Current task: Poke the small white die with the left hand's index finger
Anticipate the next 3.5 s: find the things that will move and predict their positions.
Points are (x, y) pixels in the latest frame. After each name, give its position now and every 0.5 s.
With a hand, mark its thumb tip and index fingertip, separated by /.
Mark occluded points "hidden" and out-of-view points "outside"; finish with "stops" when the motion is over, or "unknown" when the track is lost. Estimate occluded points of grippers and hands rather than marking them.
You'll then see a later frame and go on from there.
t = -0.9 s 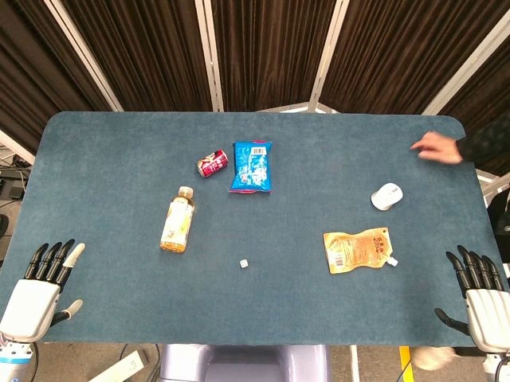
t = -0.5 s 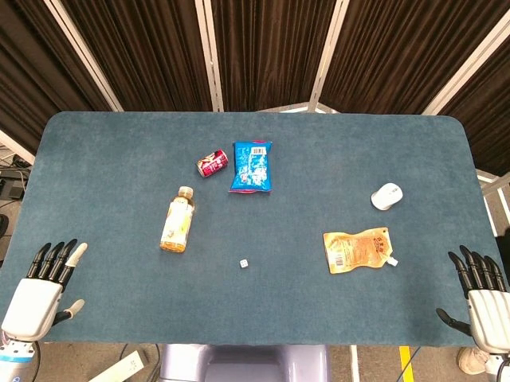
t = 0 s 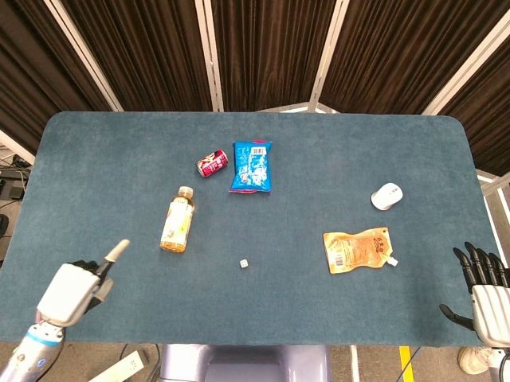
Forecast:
left robot hand: (110, 281)/(127, 242) (155, 282)/(182, 251) (198, 280)/(227, 254) (218, 281)/(241, 260) (219, 285)/(243, 263) (214, 286)/(240, 264) (201, 288)/(227, 264) (153, 291)/(174, 251)
right robot hand: (441, 306)/(455, 249) (448, 301)/(465, 244) (453, 298)/(472, 242) (457, 298)/(477, 242) (456, 298)/(476, 242) (454, 299)/(473, 243) (451, 301)/(469, 244) (447, 303)/(463, 246)

